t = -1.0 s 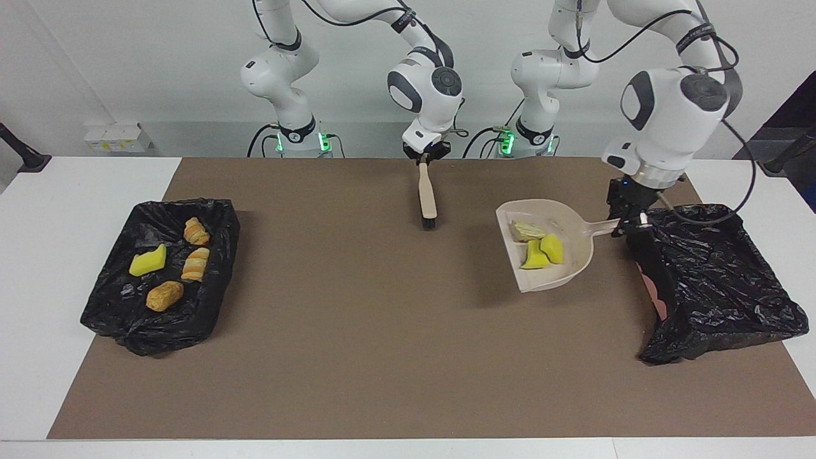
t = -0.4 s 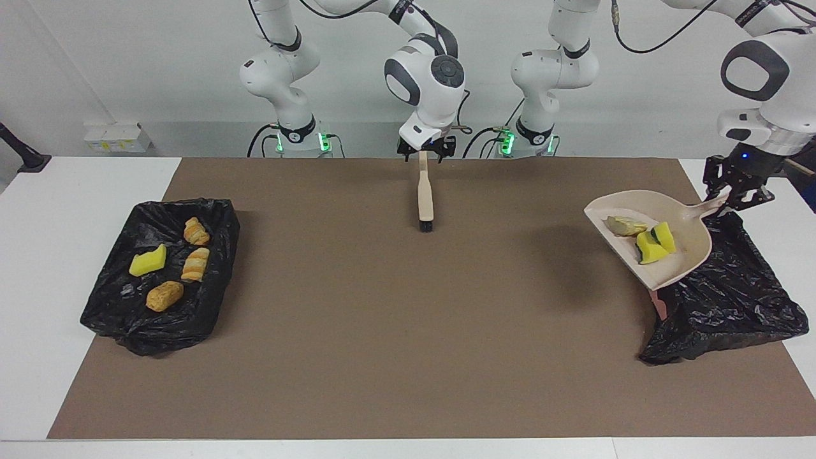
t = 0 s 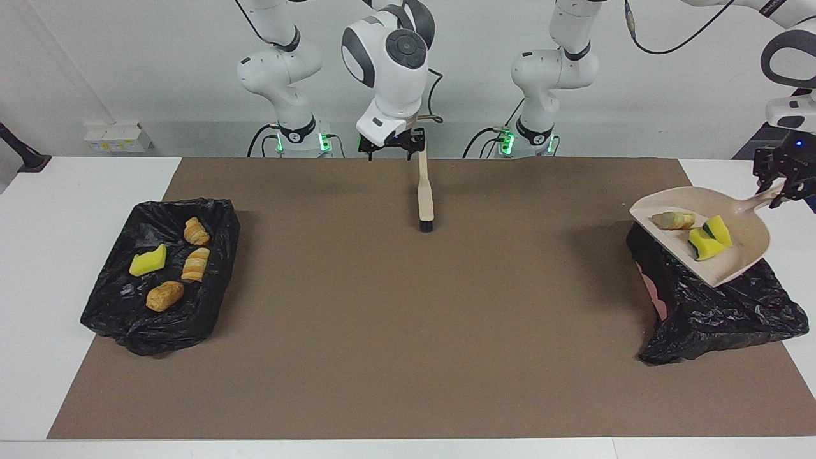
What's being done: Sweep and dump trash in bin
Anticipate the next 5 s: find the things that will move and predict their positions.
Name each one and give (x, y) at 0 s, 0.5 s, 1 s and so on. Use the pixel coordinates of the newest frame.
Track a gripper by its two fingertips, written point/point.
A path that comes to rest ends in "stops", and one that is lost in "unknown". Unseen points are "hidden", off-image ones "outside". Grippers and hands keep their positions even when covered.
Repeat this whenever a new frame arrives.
beige dustpan: (705, 232) (755, 241) (774, 247) (788, 245) (786, 235) (713, 241) (623, 270) (557, 287) (488, 309) (464, 315) (439, 320)
pale bread piece: (672, 221) (724, 235) (702, 258) (715, 288) stops
yellow sponge piece: (718, 231) (769, 240) (765, 244) (754, 250) (736, 259) hidden (736, 259) stops
yellow sponge wedge: (704, 245) (754, 257) (760, 264) (756, 269) (746, 283) stops
robot's left gripper: (763, 197)/(776, 205) outside outside outside outside (790, 186)/(802, 196) (662, 212)/(676, 220) (573, 222)/(586, 227) (483, 246)/(496, 247) (440, 253)/(452, 253) (431, 263)/(442, 263)
robot's right gripper: (371, 159)/(406, 158) (302, 172)/(342, 166) (227, 177)/(271, 172) (181, 180)/(228, 180) stops

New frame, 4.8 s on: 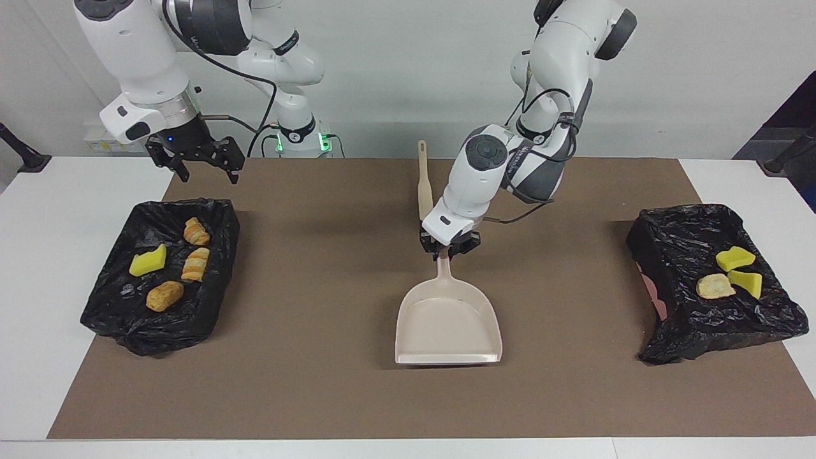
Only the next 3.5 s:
beige dustpan: (447, 319) (424, 318) (413, 314) stops
robot's left gripper: (435, 259)/(447, 259) (416, 259)/(427, 260) (419, 256)/(454, 259) (489, 232)/(530, 234) (589, 176)/(635, 183) (639, 145)/(688, 152) stops

